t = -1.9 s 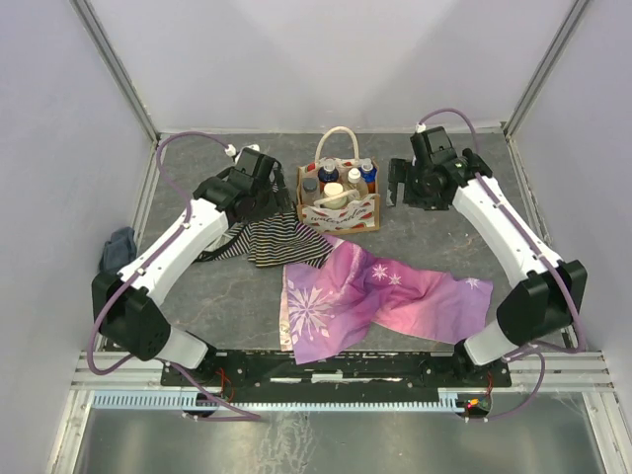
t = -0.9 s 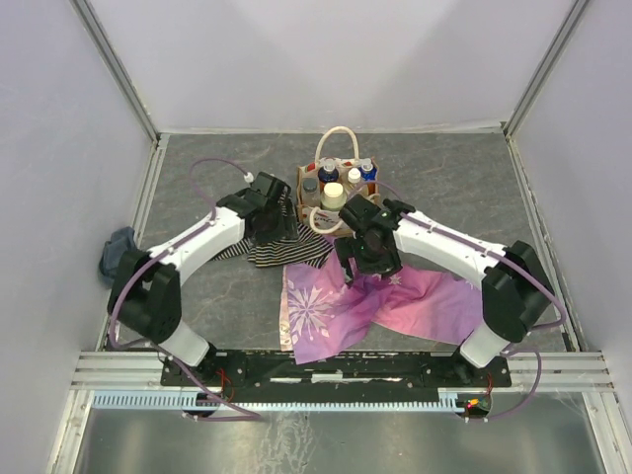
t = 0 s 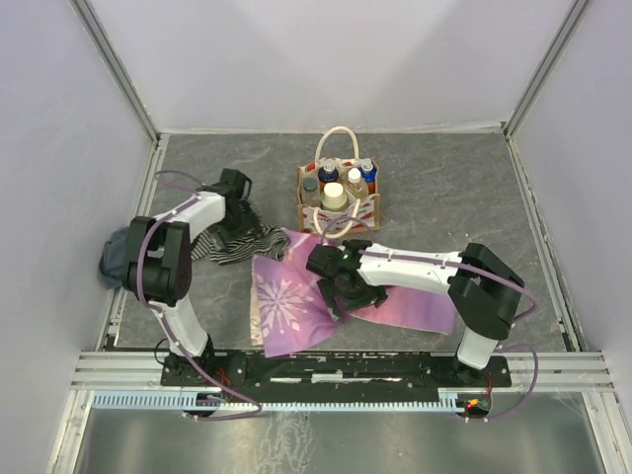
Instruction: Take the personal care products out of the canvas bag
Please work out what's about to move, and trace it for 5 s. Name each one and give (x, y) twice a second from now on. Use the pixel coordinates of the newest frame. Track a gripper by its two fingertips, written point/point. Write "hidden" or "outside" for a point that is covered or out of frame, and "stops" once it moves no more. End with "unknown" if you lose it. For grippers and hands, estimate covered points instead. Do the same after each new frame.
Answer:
black and white striped cloth: (235, 238) (201, 223) (190, 219) (195, 208) (188, 202) (181, 198) (167, 193) (156, 199) stops
pink and purple snowflake cloth: (338, 293) (306, 282) (293, 272) (282, 265) (282, 269) (275, 264) (232, 244) (222, 242) (221, 245) (186, 248) (166, 250)
robot's left gripper: (229, 250)/(254, 237) (183, 229)/(204, 210) (181, 208)/(203, 185) (208, 224)/(230, 203) (268, 253)/(294, 243) (253, 253)/(279, 246) (181, 245)/(199, 227) (246, 199)/(270, 187) (259, 262)/(284, 253) (191, 274)/(206, 252) (138, 253)/(146, 228)
robot's right gripper: (344, 320)/(375, 307) (294, 301)/(322, 286) (256, 270)/(284, 260) (249, 217)/(278, 208) (349, 177)/(387, 162) (394, 184)/(434, 170) (414, 191)/(451, 178) (388, 200)/(425, 187) (403, 194)/(442, 183) (431, 192)/(473, 183) (411, 196)/(454, 186)

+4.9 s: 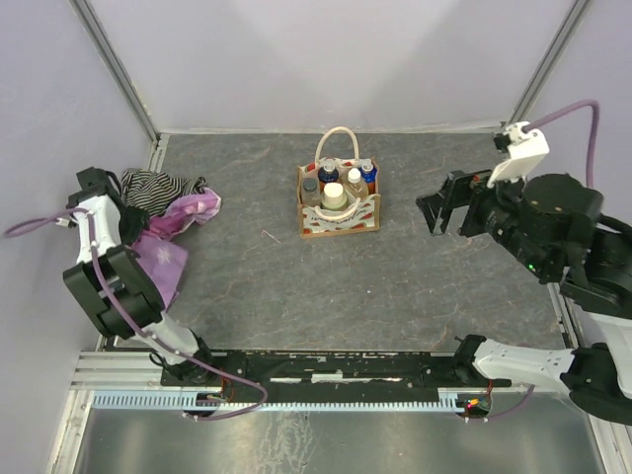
pink and purple snowflake cloth: (164, 247) (178, 272) (178, 273) (174, 270) (172, 269) (171, 268) stops
watermelon print canvas bag: (338, 199) (338, 199) (338, 199) (338, 199) (338, 199) (338, 199) (333, 207) (325, 217) stops
amber bottle with white cap: (355, 188) (355, 188) (355, 188) (355, 188) (355, 188) (355, 189) (349, 198) (342, 210) (343, 211) (343, 211) (350, 204)
orange bottle with navy top: (328, 179) (328, 179) (328, 179) (328, 179) (328, 179) (327, 180) (321, 188) (314, 199) stops
pale green bottle with cream cap: (334, 198) (334, 198) (334, 198) (334, 198) (334, 198) (334, 199) (327, 208) (318, 218) stops
clear bottle with grey cap: (310, 193) (310, 193) (310, 193) (310, 193) hidden hidden (305, 203) (296, 213) stops
robot's left gripper: (138, 256)/(146, 231) (215, 222)/(231, 200) (254, 207)/(275, 189) (278, 191)/(301, 177) (310, 206)/(331, 198) (327, 221)/(327, 221) (312, 234)/(312, 234) (295, 242)/(302, 239) (289, 243)/(307, 237) (288, 243)/(307, 237) (286, 248)/(305, 242)
robot's right gripper: (414, 196)/(457, 186) (375, 195)/(416, 184) (342, 185)/(376, 173) (343, 178)/(372, 169) (345, 195)/(372, 186) (347, 194)/(376, 185) (334, 205)/(360, 195) (329, 214)/(354, 200) (332, 220)/(353, 207) (333, 220)/(348, 211) (337, 197)/(354, 187)

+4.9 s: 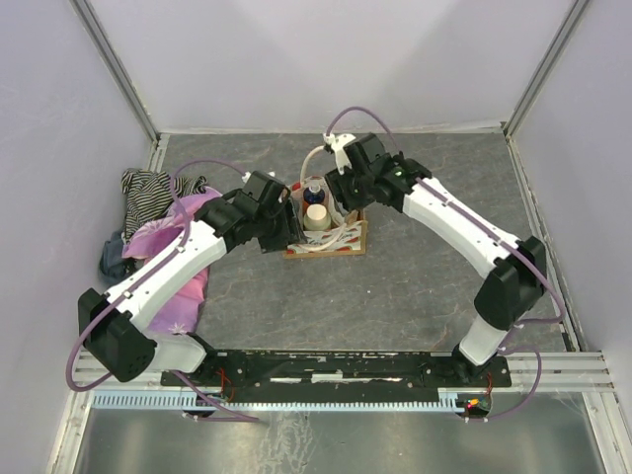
amber bottle with white cap: (345, 204) (386, 203) (419, 219) (415, 219) (416, 222) stops
orange bottle with navy top: (314, 200) (314, 200) (314, 200) (315, 200) (323, 200) stops
robot's left gripper: (287, 246)/(306, 240) (285, 250)/(303, 245) (286, 251)/(304, 245) (288, 251)/(306, 245) (288, 254)/(306, 248) (288, 254)/(306, 248) (288, 254)/(306, 248) (287, 256)/(305, 250) stops
robot's right gripper: (338, 206)/(354, 196) (373, 152)/(394, 144) (411, 206)/(430, 202) (407, 208)/(427, 205) (391, 198)/(422, 194) (332, 181)/(356, 170) (313, 191)/(335, 184) (316, 191)/(338, 182) (323, 181)/(345, 170) (326, 185)/(343, 177) (332, 187)/(341, 182)

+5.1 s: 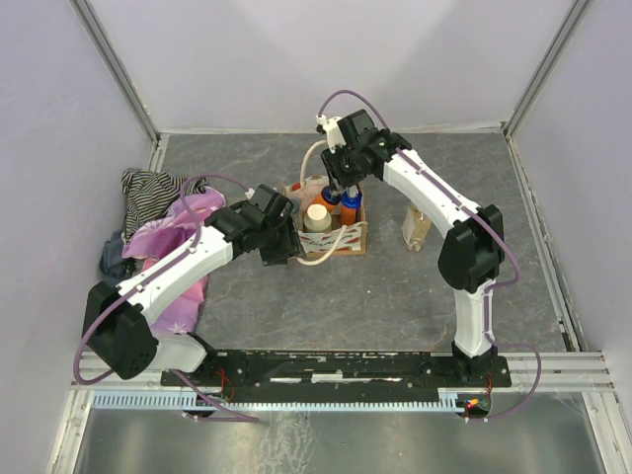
orange bottle with navy top: (327, 199) (310, 206) (306, 207) (306, 207) (305, 207) (310, 200) (345, 170) (379, 169) (386, 189) (389, 196) (389, 196)
robot's right gripper: (331, 188)/(340, 183) (307, 196)/(314, 189) (298, 201)/(305, 194) (297, 201)/(311, 188) (297, 197)/(305, 190) (302, 193)/(308, 188) (336, 145)/(344, 141) (380, 141)/(389, 138) (385, 178)/(394, 175) (380, 177)/(407, 171) (343, 172)/(364, 163)

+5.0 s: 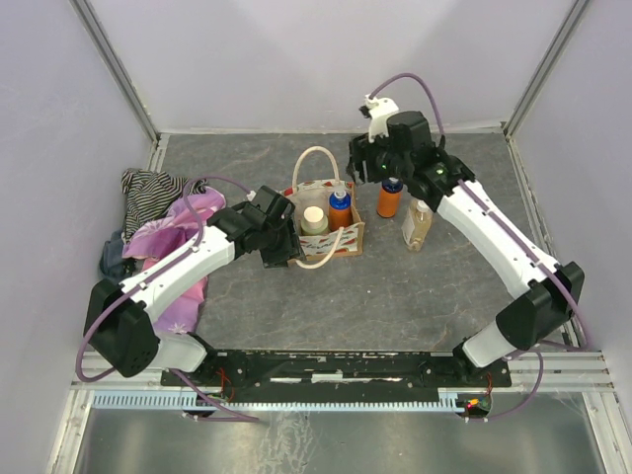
robot's right gripper: (349, 169)/(370, 160) (325, 198)/(341, 190) (325, 197)/(341, 189) (327, 196)/(340, 189) (334, 193)/(340, 190) (335, 188)/(341, 185) (329, 153)/(339, 147) (328, 193)/(343, 184) (323, 206)/(340, 196) (324, 212)/(341, 202) (330, 207)/(346, 197)

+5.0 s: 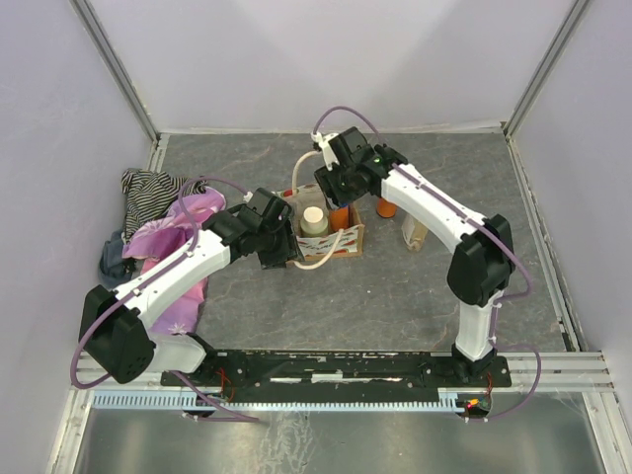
orange bottle with blue top: (339, 210) (363, 170) (392, 212) (388, 216) (385, 221) stops
pale green bottle with cream cap: (314, 222) (314, 222) (314, 222) (314, 222) (314, 222) (314, 222) (314, 222) (314, 222) (316, 222) (319, 211) (373, 179)
robot's right gripper: (330, 205)/(347, 195) (356, 159)/(377, 148) (385, 209)/(404, 202) (380, 209)/(399, 203) (376, 215)/(397, 209) (358, 200)/(383, 190) (310, 209)/(330, 194) (302, 225)/(321, 210) (306, 223)/(319, 212) (310, 201)/(324, 190) (365, 160)/(386, 148)

